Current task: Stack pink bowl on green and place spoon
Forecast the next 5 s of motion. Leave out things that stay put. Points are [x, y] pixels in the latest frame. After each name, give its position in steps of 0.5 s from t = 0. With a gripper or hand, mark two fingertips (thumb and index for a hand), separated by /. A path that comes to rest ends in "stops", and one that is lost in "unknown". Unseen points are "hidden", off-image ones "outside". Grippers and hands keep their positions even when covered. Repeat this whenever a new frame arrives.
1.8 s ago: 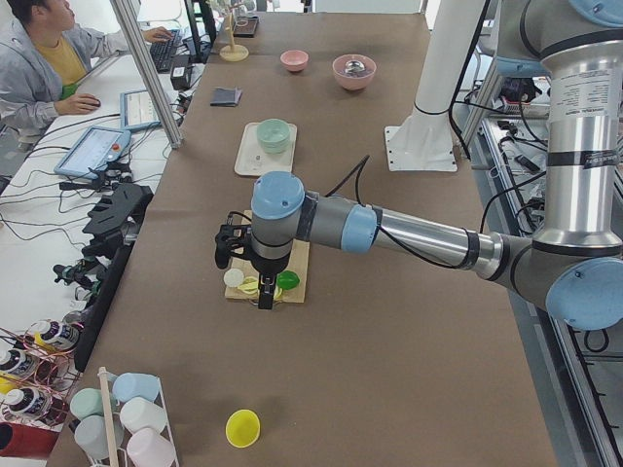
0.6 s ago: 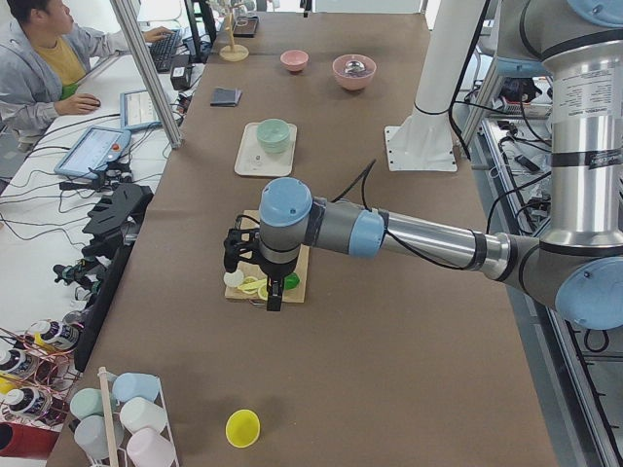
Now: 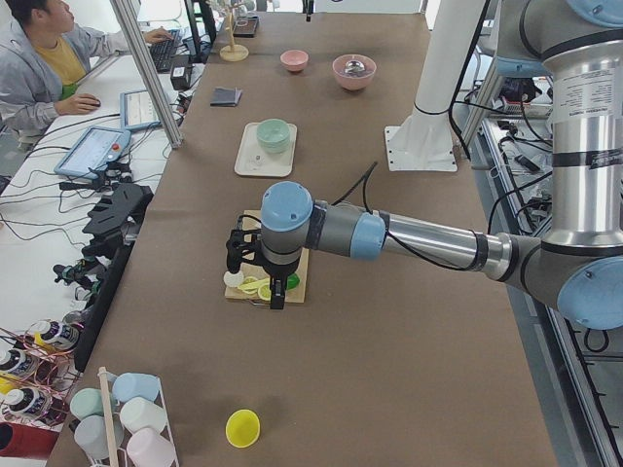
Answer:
small pink bowl: [294, 60] [294, 60] [294, 60] [294, 60] [288, 65] [278, 71] [270, 80] [276, 108] [276, 121] [274, 126] [274, 126]
left gripper: [276, 309]/[277, 306] [276, 305]/[277, 302] [276, 301]/[277, 298] [275, 298]/[276, 295] [274, 284]/[275, 281] [272, 264]/[273, 262] [268, 245]/[270, 242] [258, 228]/[262, 225] [258, 225]/[262, 221] [260, 227]/[265, 223] [261, 229]/[266, 226]
right gripper: [308, 21]/[310, 20] [304, 35]/[305, 33] [300, 48]/[300, 46] [297, 56]/[298, 53] [291, 62]/[292, 59] [283, 69]/[284, 66] [276, 78]/[277, 75] [282, 104]/[284, 101] [282, 114]/[286, 111] [279, 114]/[285, 110] [277, 104]/[285, 100]
hand on the right: [164, 41]/[173, 37] [162, 41]/[172, 37] [160, 41]/[170, 37] [157, 45]/[163, 43] [156, 48]/[162, 46] [157, 49]/[163, 48] [158, 50]/[165, 49] [158, 50]/[165, 48] [158, 47]/[166, 44] [159, 43]/[168, 40] [161, 42]/[170, 39]

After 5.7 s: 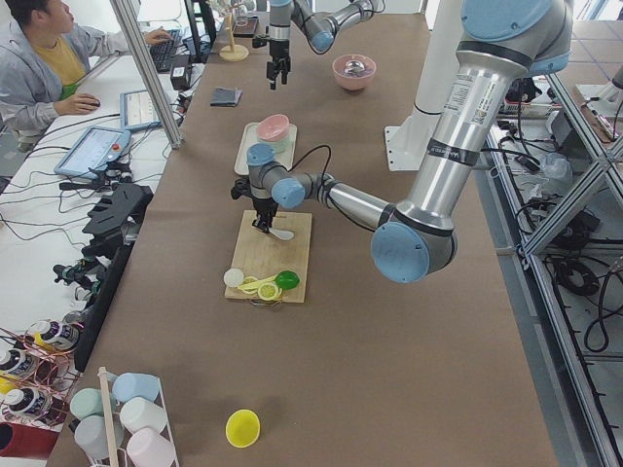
white spoon: [276, 233] [274, 191] [272, 149] [269, 128] [267, 128] stops
rod with green handle: [92, 74] [92, 74] [92, 74] [92, 73] [93, 73] [94, 72] [94, 71] [94, 72] [94, 72] [91, 66] [86, 56]
left gripper: [263, 233]/[268, 229] [262, 190]/[267, 187] [262, 148]/[266, 144] [262, 126]/[266, 123] [261, 127]/[266, 124] [261, 128]/[266, 124] [259, 149]/[264, 145] [254, 202]/[259, 197] [249, 254]/[255, 248] [250, 286]/[256, 279] [254, 304]/[260, 297]
right gripper: [273, 90]/[284, 84] [278, 77]/[286, 71] [283, 64]/[288, 57] [285, 57]/[289, 50] [284, 56]/[288, 49] [284, 54]/[288, 47] [283, 50]/[287, 43] [283, 41]/[286, 35] [283, 32]/[285, 26] [284, 27]/[286, 22] [285, 26]/[286, 20]
hand on the left: [90, 97]/[99, 102] [90, 97]/[99, 102] [90, 97]/[99, 102] [89, 97]/[98, 101] [87, 95]/[96, 100] [85, 93]/[94, 98] [82, 92]/[91, 97] [79, 90]/[88, 95] [76, 88]/[84, 94] [74, 85]/[82, 91] [73, 81]/[81, 87]
hand on the right: [164, 41]/[173, 38] [164, 41]/[173, 38] [164, 41]/[173, 37] [152, 45]/[160, 42] [127, 55]/[136, 54] [102, 64]/[111, 65] [88, 71]/[96, 73] [88, 72]/[96, 74] [88, 74]/[96, 75] [86, 68]/[93, 67] [82, 56]/[88, 51]

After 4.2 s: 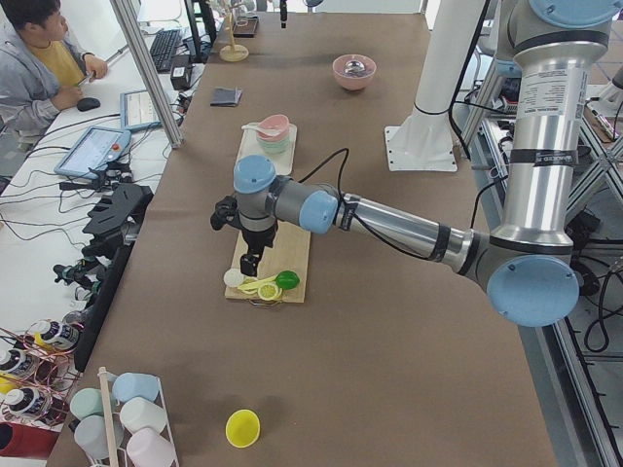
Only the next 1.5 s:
rod with green handle: [94, 72] [89, 62] [84, 52] [79, 42]
left gripper: [247, 275]/[253, 269] [252, 293]/[257, 286] [256, 311]/[262, 304] [261, 329]/[266, 322]
hand on the left: [75, 88]/[83, 93] [74, 83]/[82, 90] [72, 79]/[81, 86] [71, 75]/[80, 82]
hand on the right: [89, 75]/[95, 76] [84, 63]/[91, 60] [80, 51]/[87, 45] [76, 39]/[82, 29]

